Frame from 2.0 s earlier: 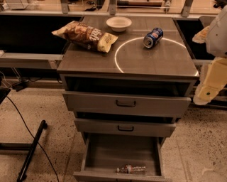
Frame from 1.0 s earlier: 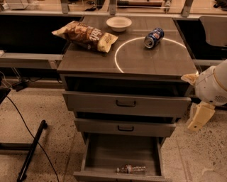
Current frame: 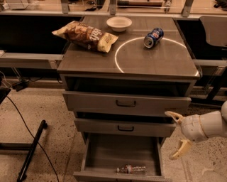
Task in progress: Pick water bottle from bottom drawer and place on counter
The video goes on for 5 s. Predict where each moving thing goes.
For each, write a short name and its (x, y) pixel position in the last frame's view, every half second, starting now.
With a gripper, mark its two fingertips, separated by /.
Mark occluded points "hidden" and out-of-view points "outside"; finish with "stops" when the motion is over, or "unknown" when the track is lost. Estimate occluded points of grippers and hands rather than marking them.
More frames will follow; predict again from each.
robot gripper: (165, 113)/(171, 158) (162, 121)/(168, 164) (158, 129)/(165, 171) (160, 127)/(165, 167) (153, 131)/(158, 168) (147, 138)/(154, 173) (143, 141)/(150, 176) (143, 149)/(146, 177) (142, 151)/(143, 175) (140, 150)/(140, 172) (138, 152)/(138, 171)

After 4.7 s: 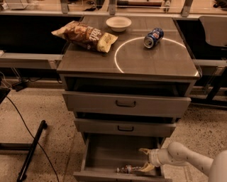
clear plastic water bottle: (132, 169) (132, 169) (132, 169) (132, 169) (132, 168) (134, 164) (137, 160) (145, 153) (146, 150) (145, 137) (152, 119)
robot gripper: (139, 150)/(139, 170) (138, 154)/(138, 172) (136, 157)/(137, 173) (136, 158)/(137, 173) (137, 160)/(137, 173) (139, 157)/(139, 170) (140, 155)/(140, 166) (148, 148)/(149, 160) (151, 143)/(151, 157) (150, 129)/(152, 143) (157, 112)/(160, 125)

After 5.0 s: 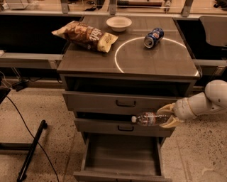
clear plastic water bottle: (152, 119) (151, 118) (150, 115) (148, 99) (151, 82) (152, 66) (151, 49) (151, 51) (150, 56) stops
robot gripper: (157, 112)/(160, 125) (156, 111)/(159, 125) (155, 106)/(158, 121) (154, 88)/(157, 105) (158, 71)/(162, 89) (161, 57)/(163, 74) (164, 43)/(163, 60) (162, 45)/(161, 61) (161, 49)/(159, 64) (160, 49)/(158, 65) (159, 48)/(159, 68)

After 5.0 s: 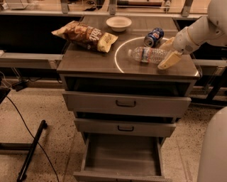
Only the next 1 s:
robot gripper: (159, 48)/(159, 68) (161, 43)/(162, 70) (164, 38)/(165, 73)

